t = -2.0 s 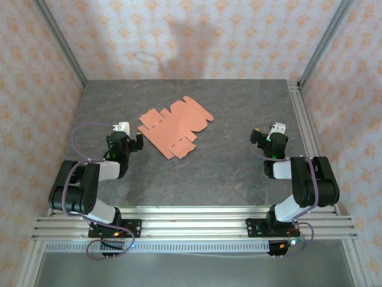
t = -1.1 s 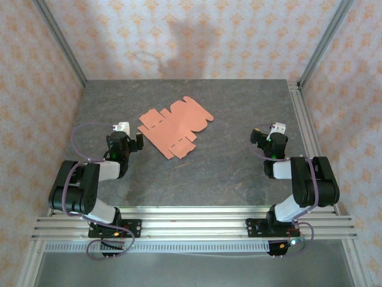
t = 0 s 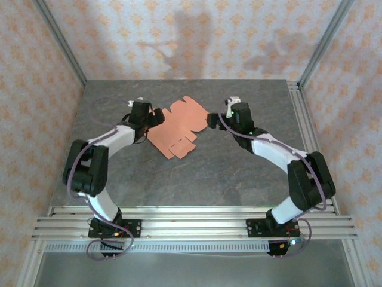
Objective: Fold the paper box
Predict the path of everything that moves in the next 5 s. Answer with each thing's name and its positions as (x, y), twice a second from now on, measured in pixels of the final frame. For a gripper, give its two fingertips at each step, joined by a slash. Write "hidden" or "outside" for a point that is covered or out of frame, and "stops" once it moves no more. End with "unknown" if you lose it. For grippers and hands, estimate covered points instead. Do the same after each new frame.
salmon-pink paper box: (175, 127) (177, 129) (181, 133) (183, 135) (183, 136) (184, 135) (182, 151) (182, 155) (183, 156) (188, 153) (192, 152)
robot's left gripper: (141, 121)/(158, 114) (150, 133)/(164, 124) (156, 147)/(166, 133) (159, 149)/(169, 134) (158, 149)/(168, 135) (156, 145)/(170, 130) (151, 132)/(170, 124) (155, 133)/(173, 126) (168, 129)/(180, 123) (160, 138)/(174, 132) (156, 155)/(174, 146)
robot's right gripper: (211, 116)/(230, 115) (191, 124)/(207, 126) (198, 150)/(206, 154) (205, 151)/(212, 157) (205, 154)/(207, 156) (209, 149)/(210, 149) (211, 147)/(211, 147) (209, 142)/(221, 137) (196, 154)/(207, 155) (201, 146)/(213, 148) (198, 129)/(214, 131)

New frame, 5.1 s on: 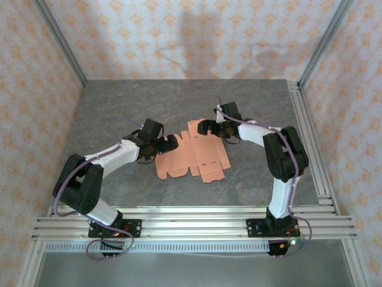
robot's left gripper: (156, 152)/(174, 144) (183, 144)/(192, 142) (183, 148)/(191, 146) (184, 147)/(192, 145) (184, 147)/(192, 144) (182, 148)/(192, 145) (164, 143)/(180, 137) (160, 146)/(176, 139) (159, 146)/(175, 139) (162, 144)/(178, 138) (174, 144)/(189, 138)
robot's right gripper: (200, 130)/(215, 132) (221, 128)/(238, 132) (219, 136)/(230, 139) (221, 143)/(226, 145) (222, 144)/(222, 144) (222, 146)/(222, 146) (224, 143)/(224, 143) (221, 145)/(221, 145) (220, 145)/(220, 145) (211, 139)/(225, 137) (217, 146)/(226, 147)

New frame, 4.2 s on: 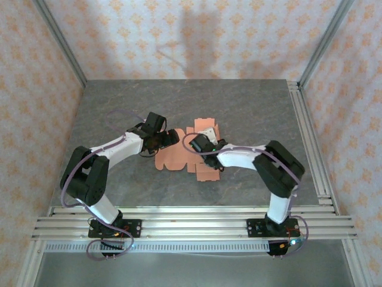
salmon-pink paper box: (189, 149) (189, 149) (190, 150) (190, 150) (184, 149) (184, 153) (183, 155) (184, 150) (184, 148) stops
robot's left gripper: (159, 146)/(175, 139) (172, 142)/(187, 137) (173, 145)/(189, 139) (173, 146)/(188, 140) (172, 139)/(188, 133) (183, 106)/(199, 104) (191, 109)/(204, 108) (192, 115)/(205, 114) (198, 118)/(208, 117) (202, 121)/(206, 121) (202, 122)/(206, 121)
robot's right gripper: (214, 147)/(222, 143) (216, 143)/(228, 143) (217, 148)/(224, 149) (220, 150)/(220, 150) (212, 143)/(212, 143) (210, 139)/(210, 139) (207, 141)/(207, 141) (211, 136)/(211, 136) stops

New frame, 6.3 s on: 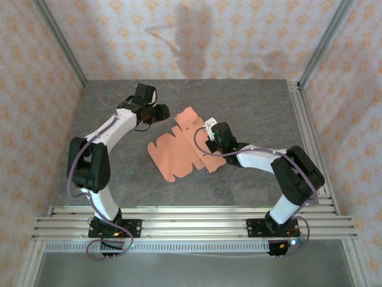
robot's left gripper: (158, 117)/(167, 114) (164, 130)/(172, 127) (174, 129)/(182, 127) (179, 130)/(187, 127) (182, 140)/(189, 137) (183, 142)/(190, 139) (182, 141)/(189, 138) (181, 139)/(188, 136) (180, 141)/(187, 138) (176, 134)/(185, 132) (165, 132)/(179, 129)

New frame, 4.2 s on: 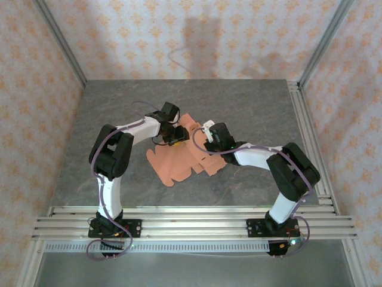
robot's left gripper: (180, 142)/(187, 139) (172, 126)/(182, 123) (163, 131)/(178, 128) (162, 131)/(178, 128) (162, 131)/(178, 128) (162, 132)/(178, 128) (162, 132)/(178, 128) (160, 133)/(176, 130) (147, 130)/(165, 122) (141, 129)/(159, 120) (137, 129)/(154, 120)
robot's right gripper: (210, 138)/(210, 138) (208, 138)/(208, 138) (208, 138)/(216, 135) (209, 140)/(215, 138) (209, 140)/(213, 139) (209, 142)/(212, 141) (210, 143)/(211, 142) (210, 143)/(211, 143) (209, 133)/(210, 133) (208, 126)/(208, 125) (206, 133)/(206, 133)

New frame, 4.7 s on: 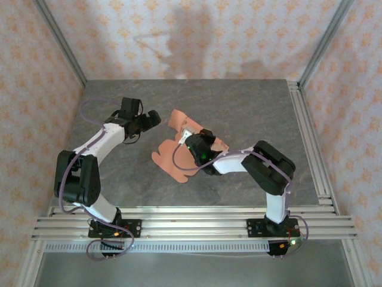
robot's left gripper: (139, 129)/(156, 119) (138, 129)/(155, 119) (140, 126)/(153, 118) (154, 122)/(165, 116) (159, 132)/(170, 127) (159, 135)/(171, 131) (162, 137)/(173, 134) (163, 138)/(174, 135) (166, 139)/(176, 137) (168, 135)/(176, 135) (171, 137)/(178, 137)
robot's right gripper: (206, 130)/(206, 130) (203, 131)/(203, 131) (201, 132)/(201, 131) (201, 133)/(201, 132) (201, 133)/(201, 133) (200, 132)/(200, 132) stops

